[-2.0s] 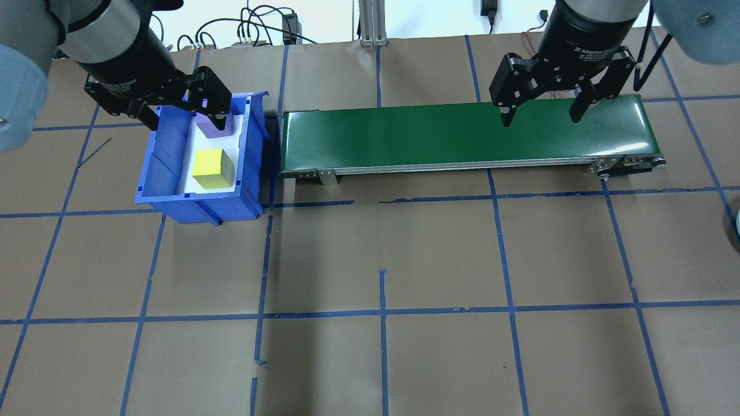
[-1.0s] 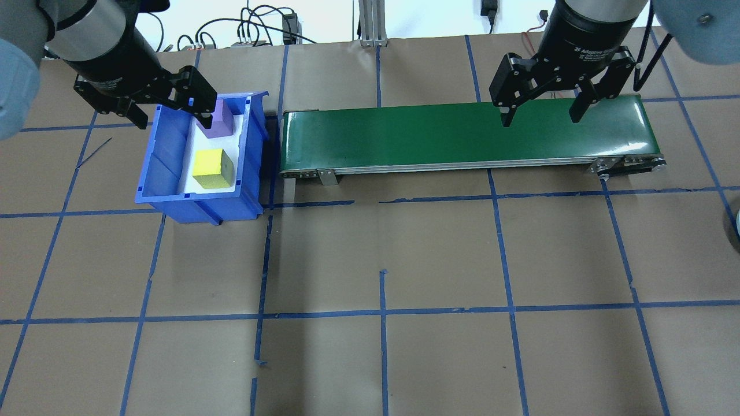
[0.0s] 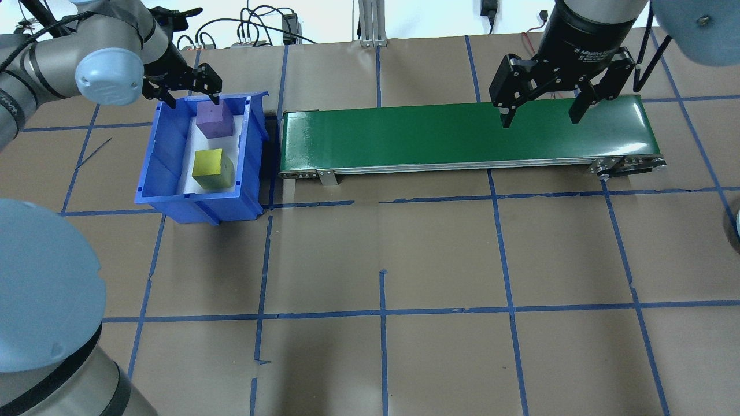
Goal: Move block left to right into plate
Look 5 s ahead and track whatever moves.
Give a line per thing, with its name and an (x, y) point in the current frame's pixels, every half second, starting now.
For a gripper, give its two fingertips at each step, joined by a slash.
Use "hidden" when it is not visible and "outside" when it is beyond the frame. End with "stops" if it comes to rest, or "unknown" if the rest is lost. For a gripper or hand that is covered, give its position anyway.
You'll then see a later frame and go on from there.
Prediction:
purple block: (214, 118) (214, 118) (213, 116) (210, 105) (234, 105) (293, 121) (315, 127) (335, 129) (350, 128) (365, 127) (381, 127)
robot's left gripper: (174, 104)/(215, 100) (195, 109)/(232, 106) (213, 119)/(229, 118) (202, 105)/(219, 105) (231, 98)/(250, 99) (293, 120)/(321, 124) (298, 114)/(339, 120) (267, 87)/(315, 91) (181, 93)/(228, 99) (173, 136)/(217, 141) (188, 157)/(228, 162)
robot's right gripper: (506, 121)/(570, 118) (506, 121)/(570, 118) (506, 121)/(570, 118) (505, 122)/(569, 118) (505, 122)/(569, 118) (505, 122)/(569, 118) (506, 122)/(570, 118) (507, 122)/(571, 118) (549, 108)/(614, 109) (604, 113)/(662, 119) (578, 108)/(621, 117)

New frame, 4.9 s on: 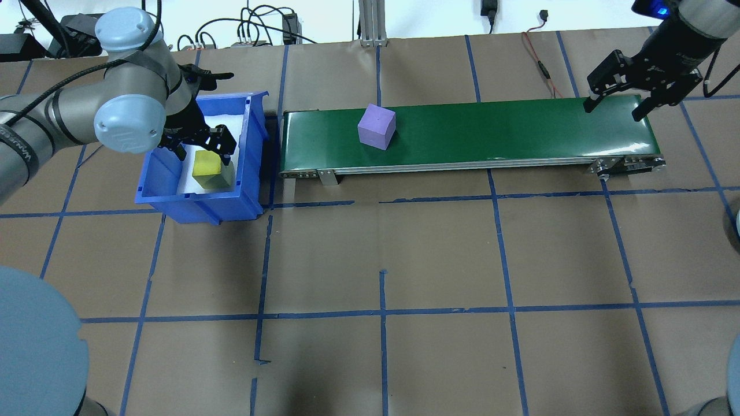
purple block: (377, 127) (393, 126) (408, 125) (424, 124) (440, 124) (455, 123) (472, 122) (487, 122) (503, 121) (518, 120) (535, 119)
yellow block: (213, 169) (214, 170) (211, 165) (202, 133) (251, 112) (296, 120) (310, 126) (325, 127) (340, 126) (354, 126) (370, 125)
robot's left gripper: (184, 156)/(226, 161) (199, 164)/(232, 167) (204, 163)/(228, 166) (186, 130)/(212, 132) (238, 103)/(264, 107) (283, 112)/(315, 116) (279, 108)/(321, 112) (256, 80)/(307, 82) (222, 104)/(281, 108) (198, 129)/(260, 134) (196, 128)/(259, 133)
robot's right gripper: (587, 110)/(633, 118) (563, 105)/(602, 113) (561, 104)/(599, 112) (556, 105)/(593, 114) (554, 107)/(591, 116) (554, 106)/(591, 116) (553, 107)/(590, 117) (553, 107)/(589, 118) (553, 105)/(590, 118) (549, 98)/(586, 116) (546, 98)/(581, 116)

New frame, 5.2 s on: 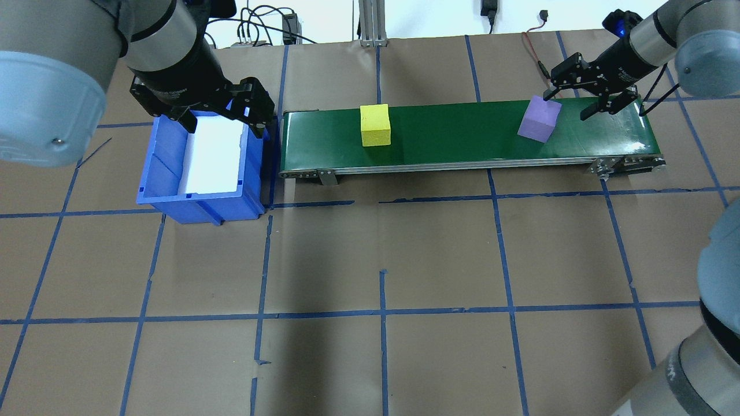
purple block: (540, 119) (557, 118) (567, 118) (583, 118) (647, 116) (738, 164) hidden hidden hidden hidden hidden
yellow block: (376, 125) (391, 125) (406, 124) (423, 123) (439, 122) (454, 121) (469, 121) (485, 120) (500, 119) (516, 119) (532, 118)
robot's right gripper: (545, 97)/(580, 116) (544, 97)/(578, 115) (546, 108)/(574, 121) (569, 121)/(581, 124) (632, 117)/(646, 115) outside outside outside outside (669, 124)/(711, 123) (598, 99)/(636, 105)

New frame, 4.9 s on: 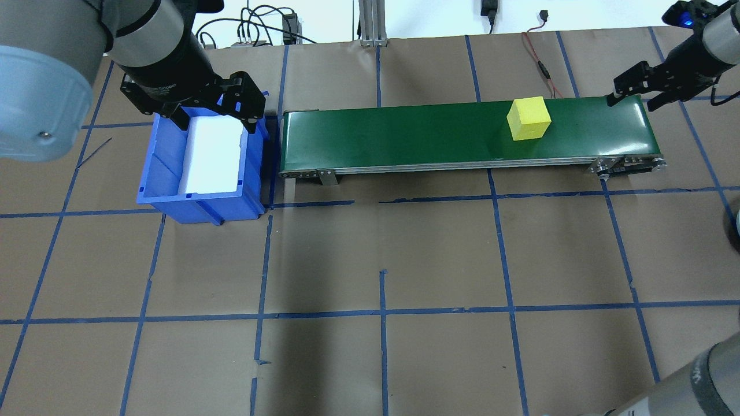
yellow block: (528, 118) (543, 118) (559, 117) (575, 116) (595, 116) (646, 122) hidden hidden hidden hidden hidden
robot's right gripper: (612, 102)/(650, 107) (577, 87)/(613, 96) (569, 92)/(604, 102) (567, 96)/(602, 107) (576, 115)/(595, 119) (618, 123)/(621, 123) outside outside outside outside outside

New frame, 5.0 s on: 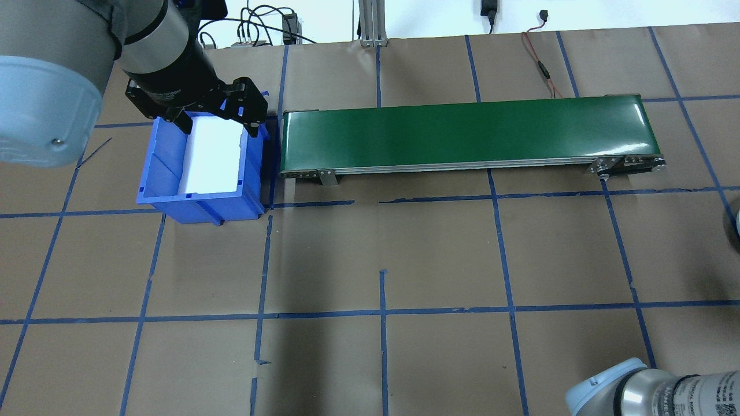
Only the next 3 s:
robot's right gripper: outside outside outside outside (664, 176)/(722, 172) (538, 133)/(598, 133) (489, 132)/(551, 132)

